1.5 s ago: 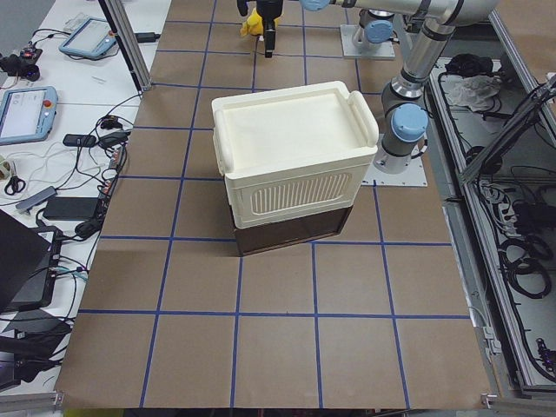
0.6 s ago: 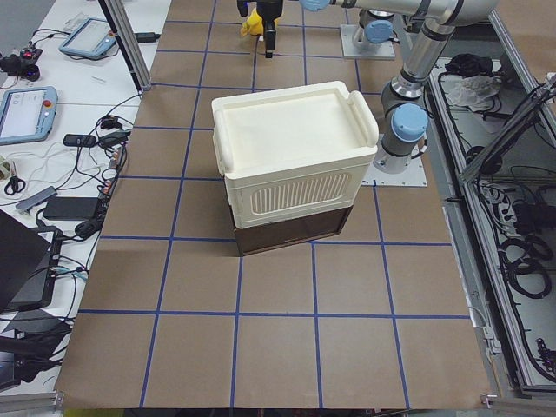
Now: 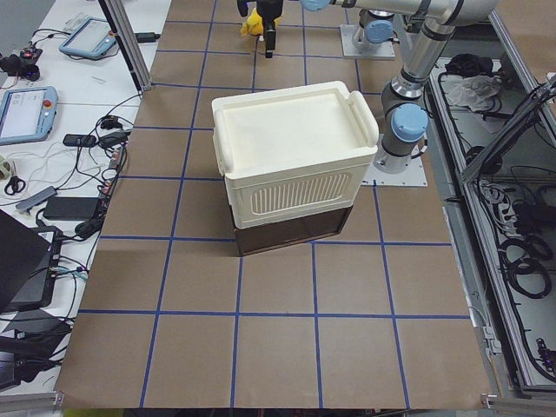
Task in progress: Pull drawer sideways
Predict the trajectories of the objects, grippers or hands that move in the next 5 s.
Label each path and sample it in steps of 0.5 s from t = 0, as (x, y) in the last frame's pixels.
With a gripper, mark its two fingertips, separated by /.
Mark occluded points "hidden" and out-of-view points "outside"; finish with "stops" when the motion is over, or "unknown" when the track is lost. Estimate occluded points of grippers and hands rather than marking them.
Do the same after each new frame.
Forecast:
robot's left gripper: (269, 59)/(266, 41) (265, 64)/(263, 47) (264, 82)/(263, 70) (267, 107)/(269, 104) (270, 124)/(276, 128) (269, 135)/(278, 141) (270, 144)/(279, 150) (271, 148)/(279, 153) (274, 152)/(277, 154) (274, 151)/(276, 153) (273, 147)/(275, 149)

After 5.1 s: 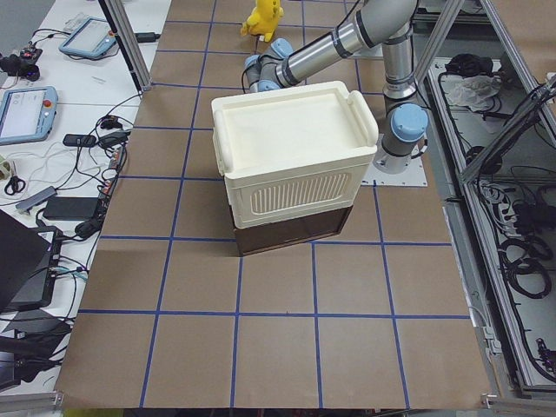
robot's left gripper: (272, 147)/(275, 149) (272, 143)/(274, 145) (271, 139)/(273, 141) (270, 136)/(273, 138) (269, 133)/(272, 136) (267, 130)/(270, 133) (267, 127)/(270, 130) (267, 126)/(270, 128) (267, 125)/(270, 127) (267, 124)/(270, 127) (264, 120)/(270, 127)

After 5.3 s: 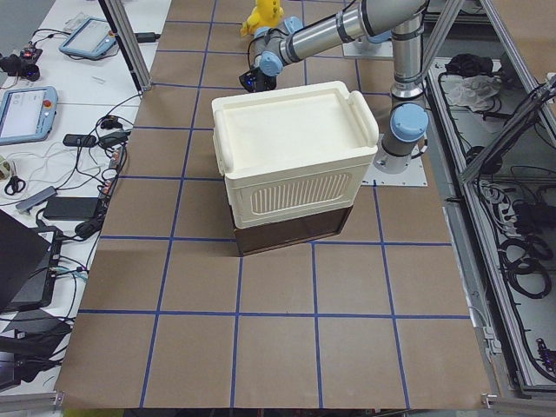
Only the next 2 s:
robot's left gripper: (264, 114)/(271, 122) (265, 96)/(268, 95) (269, 73)/(268, 64) (275, 65)/(273, 51) (276, 65)/(275, 47)

